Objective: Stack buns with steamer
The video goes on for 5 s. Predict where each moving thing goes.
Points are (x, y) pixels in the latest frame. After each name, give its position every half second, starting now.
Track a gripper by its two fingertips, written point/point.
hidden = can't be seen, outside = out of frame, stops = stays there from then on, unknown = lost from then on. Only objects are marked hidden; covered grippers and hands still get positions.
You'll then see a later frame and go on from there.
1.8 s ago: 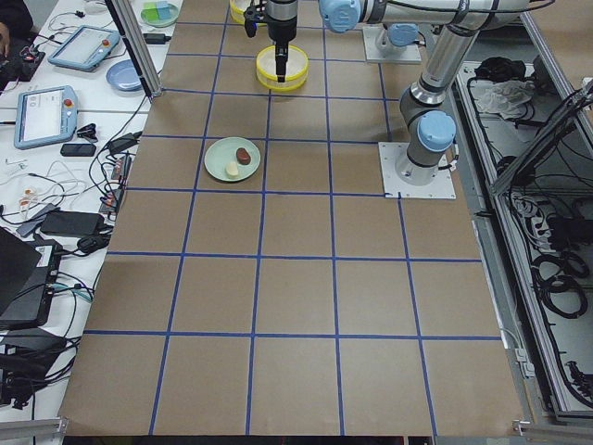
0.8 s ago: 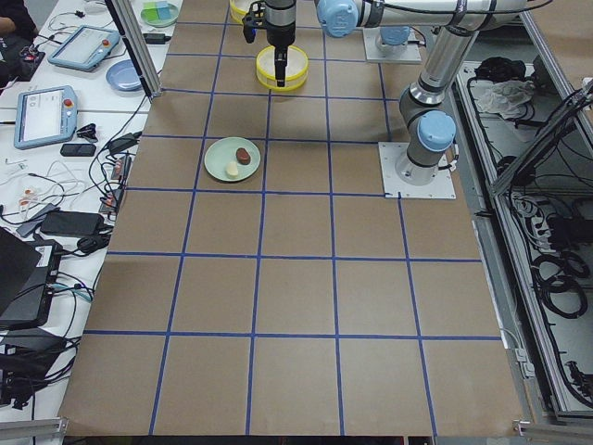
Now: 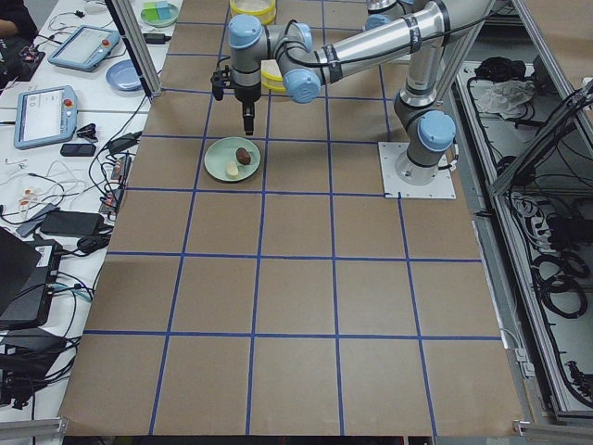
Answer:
white bun: (232, 170) (232, 170) (232, 170) (232, 170) (230, 169) (227, 167) (230, 139) (239, 100) (259, 70) (273, 68) (281, 67)
yellow steamer tier: (253, 9) (253, 9) (253, 9) (256, 9) (260, 7) (262, 3) (263, 1) (262, 0) hidden hidden (258, 1)
robot's left gripper: (250, 135)/(249, 115) (240, 162)/(236, 142) (238, 175)/(232, 156) (237, 177)/(230, 158) (237, 178)/(231, 161) (230, 172)/(228, 166) (228, 146)/(227, 142) (240, 98)/(239, 96) (264, 70)/(263, 68) (282, 65)/(281, 63) (284, 69)/(281, 59)

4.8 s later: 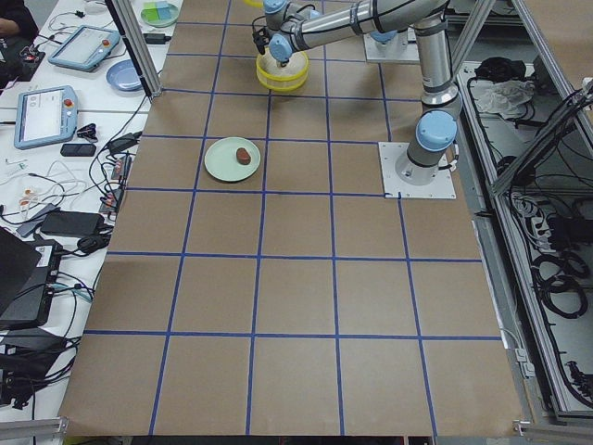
brown bun: (243, 156) (243, 156) (243, 156) (243, 156) (243, 156) (243, 156) (243, 156) (243, 156) (243, 156) (241, 153) (233, 141)
yellow steamer tier: (258, 0) (259, 3) (259, 7) (260, 10) (267, 22) (274, 35) (281, 46) (280, 48) (279, 49) stops
robot's left gripper: (284, 66)/(282, 64) (285, 70)/(279, 54) (279, 72)/(276, 54) (259, 87)/(260, 68) (246, 113)/(249, 94) (244, 142)/(252, 124) (242, 157)/(251, 140) (237, 163)/(247, 146) (240, 165)/(249, 150) (241, 161)/(243, 157) (233, 147)/(235, 144)
robot's right gripper: outside outside outside (269, 0)/outside (276, 17)/(276, 16) (283, 28)/(283, 27) (285, 33)/(285, 32) (284, 34)/(285, 33) stops

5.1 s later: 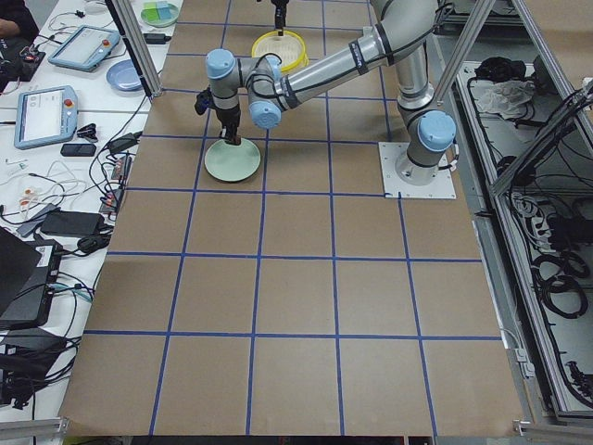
brown bun: (233, 140) (236, 110) (239, 89) hidden hidden hidden (280, 62) stops
robot's left gripper: (233, 144)/(235, 141) (235, 118)/(235, 116) (245, 82)/(245, 80) (265, 58)/(264, 55) (280, 52)/(278, 48) (284, 57)/(277, 38) (280, 57)/(274, 36) (263, 69)/(262, 50) (257, 80)/(259, 62) (270, 75)/(273, 58) (276, 74)/(277, 56)
robot's right gripper: (282, 38)/(284, 31) (271, 8)/outside outside outside outside outside outside stops

